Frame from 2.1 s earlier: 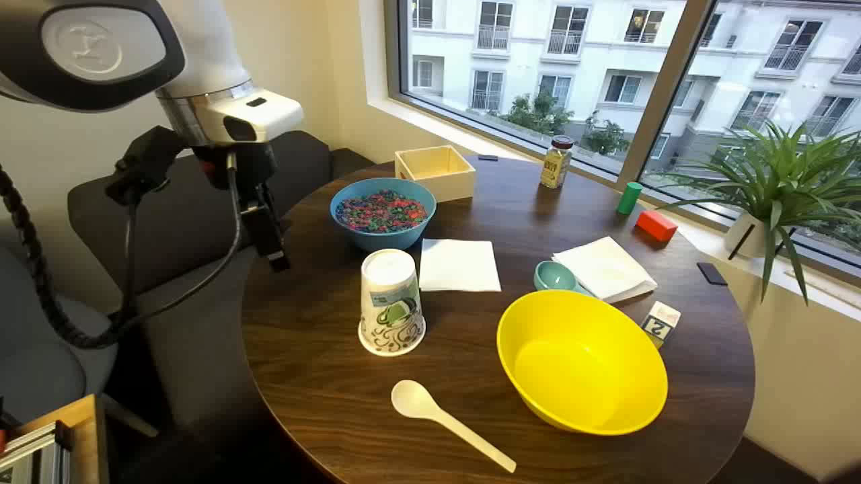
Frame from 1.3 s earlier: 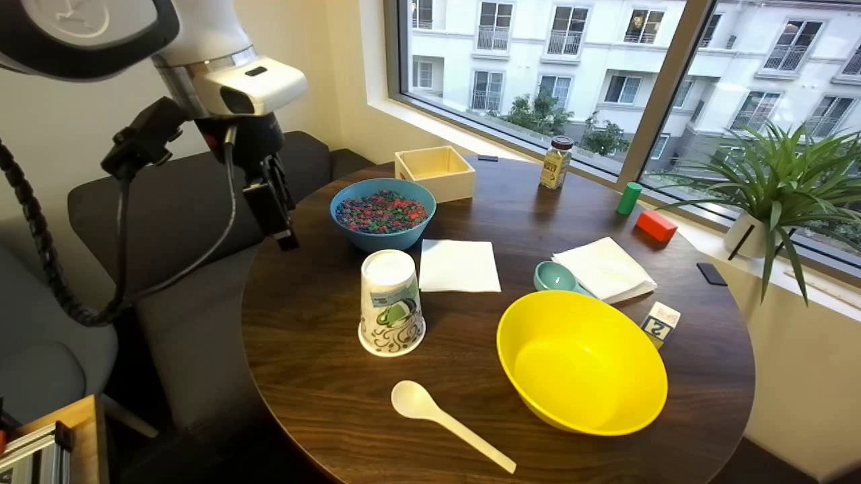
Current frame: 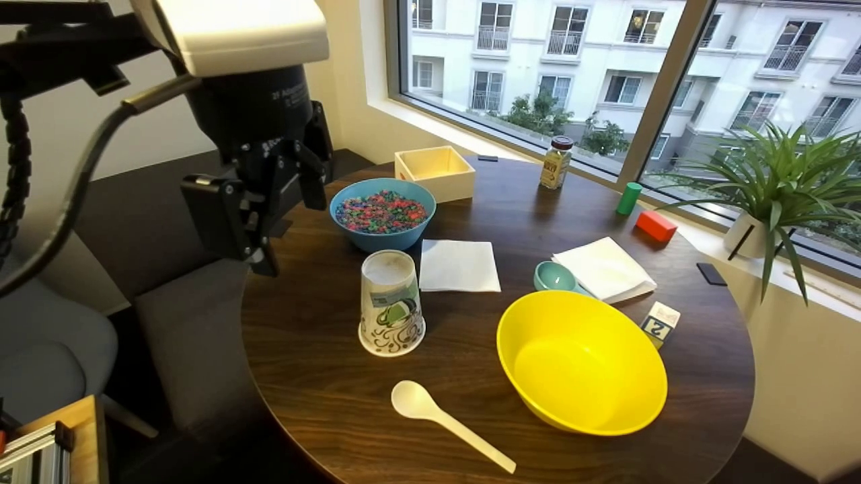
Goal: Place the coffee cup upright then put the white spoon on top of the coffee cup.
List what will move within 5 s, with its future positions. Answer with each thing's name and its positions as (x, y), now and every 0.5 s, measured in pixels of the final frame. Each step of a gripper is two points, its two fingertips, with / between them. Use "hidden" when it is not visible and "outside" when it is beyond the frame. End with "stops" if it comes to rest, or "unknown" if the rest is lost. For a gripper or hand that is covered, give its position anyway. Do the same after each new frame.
patterned paper coffee cup: (390, 304) (390, 304) (390, 304) (390, 304) (390, 304) (390, 304) (390, 304) (390, 304) (394, 298) (392, 293) (382, 280)
gripper: (272, 273)/(316, 213) (304, 297)/(358, 229) (334, 306)/(387, 245) (370, 310)/(416, 254) (389, 303)/(431, 253) (385, 294)/(427, 249) (376, 302)/(418, 259) (376, 301)/(412, 264) (380, 292)/(408, 264) (379, 288)/(407, 261) (366, 268)/(394, 243)

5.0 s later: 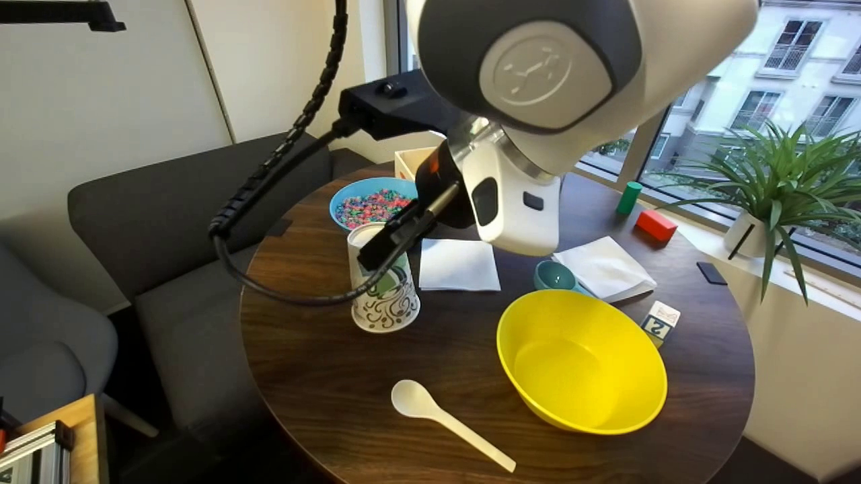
patterned paper coffee cup: (382, 280) (383, 289) (409, 305) (415, 299) (410, 302) (420, 301) (432, 287) (429, 291) (420, 301) stops
gripper: (366, 268)/(394, 243) (360, 267)/(389, 245) (383, 281)/(409, 260) (386, 273)/(410, 254) (375, 276)/(412, 249) (380, 276)/(418, 247) (398, 275)/(428, 238) (408, 292)/(441, 243) (406, 331)/(448, 274) (403, 353)/(450, 297) (405, 371)/(451, 316)

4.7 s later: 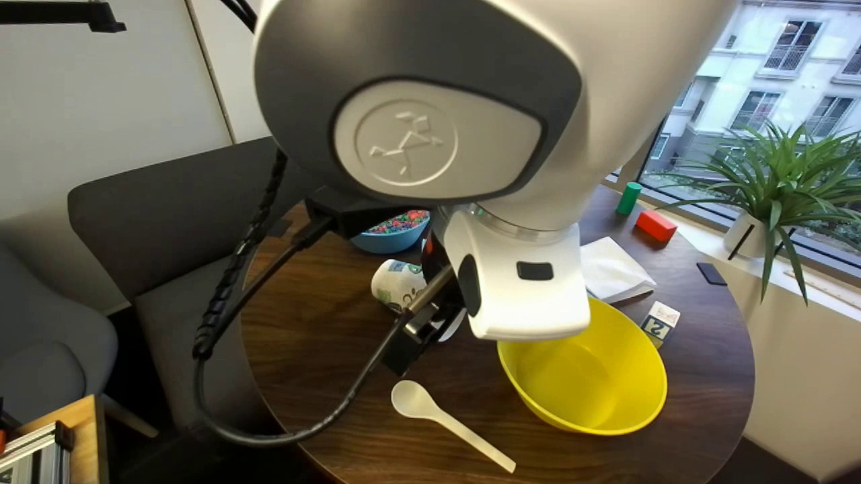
patterned paper coffee cup: (421, 297) (419, 299) (418, 300) (422, 292) (417, 286) (413, 276) (413, 265) (409, 269) (407, 275) stops
gripper: (403, 364)/(451, 308) (409, 373)/(453, 316) (412, 365)/(453, 312) (419, 343)/(444, 313) (432, 325)/(434, 323) (434, 310)/(435, 308) (437, 275)/(439, 273) (422, 263)/(424, 261) (413, 275)/(415, 273) (412, 277)/(414, 275) (404, 271)/(409, 267)

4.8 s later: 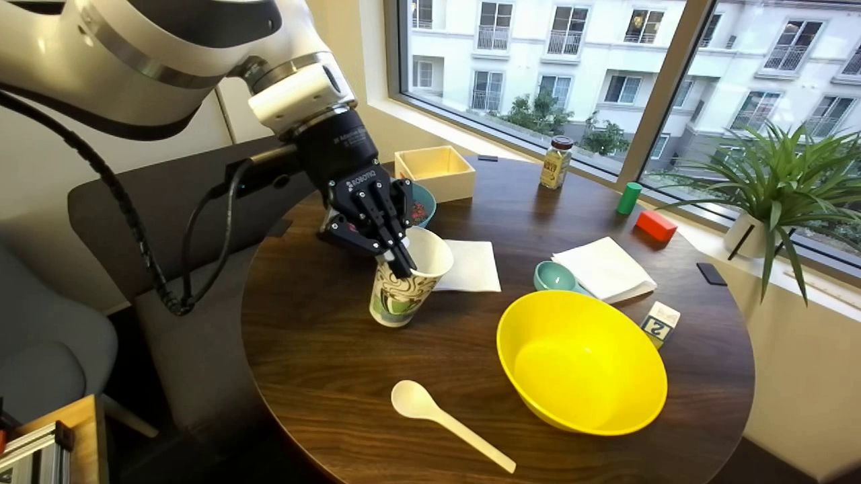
patterned paper coffee cup: (409, 277) (399, 285) (393, 290) (393, 290) (393, 290) (393, 290) hidden hidden (393, 290) stops
gripper: (408, 274)/(410, 272) (395, 275)/(415, 256) (378, 278)/(422, 237) (373, 296)/(414, 244) (366, 355)/(401, 279) (364, 385)/(395, 300) (371, 419)/(406, 329) (394, 446)/(428, 360) (418, 451)/(449, 372) (423, 452)/(451, 378) (421, 449)/(444, 392)

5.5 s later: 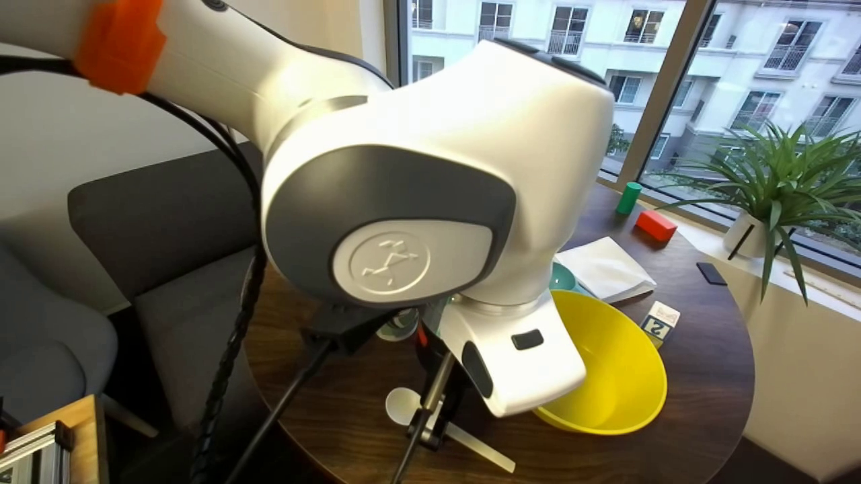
white plastic spoon: (443, 426) (440, 427) (445, 404) (421, 348) (407, 309) (400, 281) (393, 253) (393, 253) (392, 254) (392, 251) (388, 247)
gripper: (428, 443)/(440, 413) (432, 437)/(438, 423) (438, 414)/(443, 400) (413, 361)/(419, 348) (394, 286)/(399, 274) (387, 262)/(391, 252) (387, 260)/(390, 252) (388, 260)/(391, 252) (387, 261)/(390, 253) (389, 257)/(392, 249) (382, 253)/(386, 245)

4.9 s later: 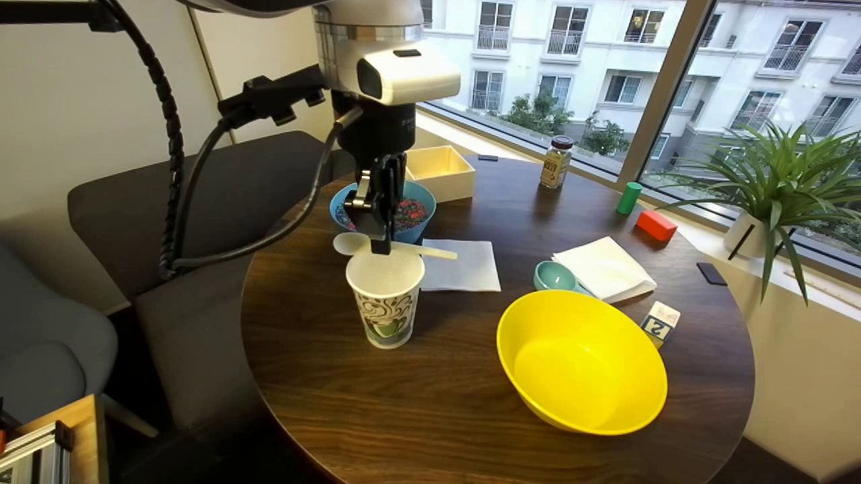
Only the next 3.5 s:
white plastic spoon: (389, 247) (382, 246) (380, 254) (378, 263) stops
gripper: (384, 253)/(388, 245) (377, 252)/(382, 244) (373, 262)/(379, 254) (371, 270)/(377, 262) (369, 273)/(379, 259) (359, 278)/(388, 241) (358, 245)/(394, 201) (338, 190)/(385, 144)

